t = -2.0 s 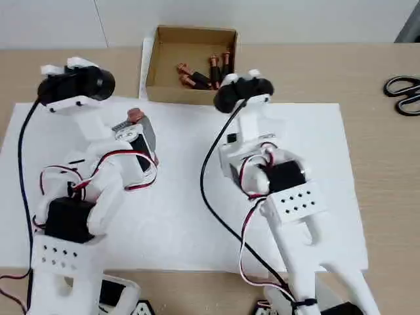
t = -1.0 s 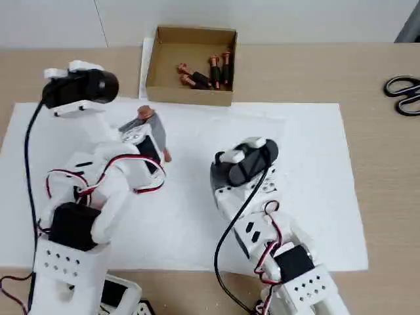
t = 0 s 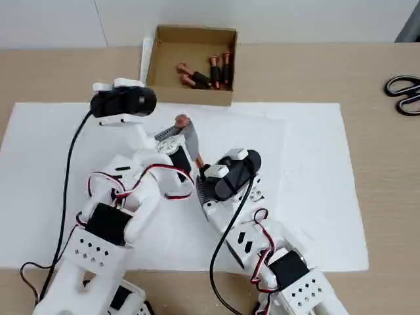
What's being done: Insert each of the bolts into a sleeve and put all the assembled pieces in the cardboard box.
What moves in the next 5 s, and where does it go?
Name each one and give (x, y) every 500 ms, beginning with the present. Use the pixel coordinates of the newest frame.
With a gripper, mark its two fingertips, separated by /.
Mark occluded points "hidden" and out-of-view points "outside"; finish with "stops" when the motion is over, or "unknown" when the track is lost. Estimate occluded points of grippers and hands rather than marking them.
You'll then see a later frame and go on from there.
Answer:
copper-colored bolt: (191, 142) (198, 150) (199, 154) (202, 162) (205, 169) (208, 177) (210, 182) (210, 182) hidden hidden hidden
left gripper: (178, 126)/(190, 121) (186, 134)/(199, 130) (187, 138)/(199, 135) (191, 146)/(203, 144) (194, 154)/(207, 153) (195, 160)/(210, 160) (184, 161)/(207, 162) (158, 161)/(184, 159) (127, 170)/(153, 164) (117, 172)/(143, 165) (107, 175)/(133, 167)
right gripper: (201, 177)/(216, 172) (201, 177)/(216, 173) (200, 177)/(215, 173) (200, 177)/(215, 173) (201, 178)/(216, 173) (201, 178)/(216, 173) (201, 177)/(216, 173) (207, 172)/(222, 168) (231, 142)/(245, 139) (215, 96)/(228, 93) (200, 51)/(211, 48)

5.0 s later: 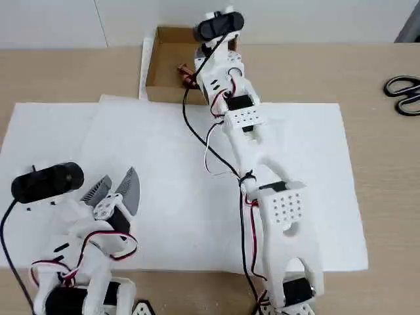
left gripper: (107, 175)/(133, 167) (107, 175)/(133, 167) (107, 175)/(133, 167) (107, 174)/(133, 166) (105, 175)/(130, 167) (110, 180)/(134, 172) (111, 181)/(135, 173) (115, 189)/(139, 181) (121, 198)/(143, 190) (125, 205)/(145, 198) (126, 207)/(146, 200)
right gripper: (200, 51)/(211, 48) (199, 63)/(210, 59) (202, 50)/(219, 45) (223, 11)/(247, 8) (272, 43)/(317, 34) (318, 117)/(373, 106) (286, 154)/(325, 148) (272, 165)/(304, 162) (266, 172)/(295, 170) (264, 179)/(291, 178) (264, 182)/(291, 181)

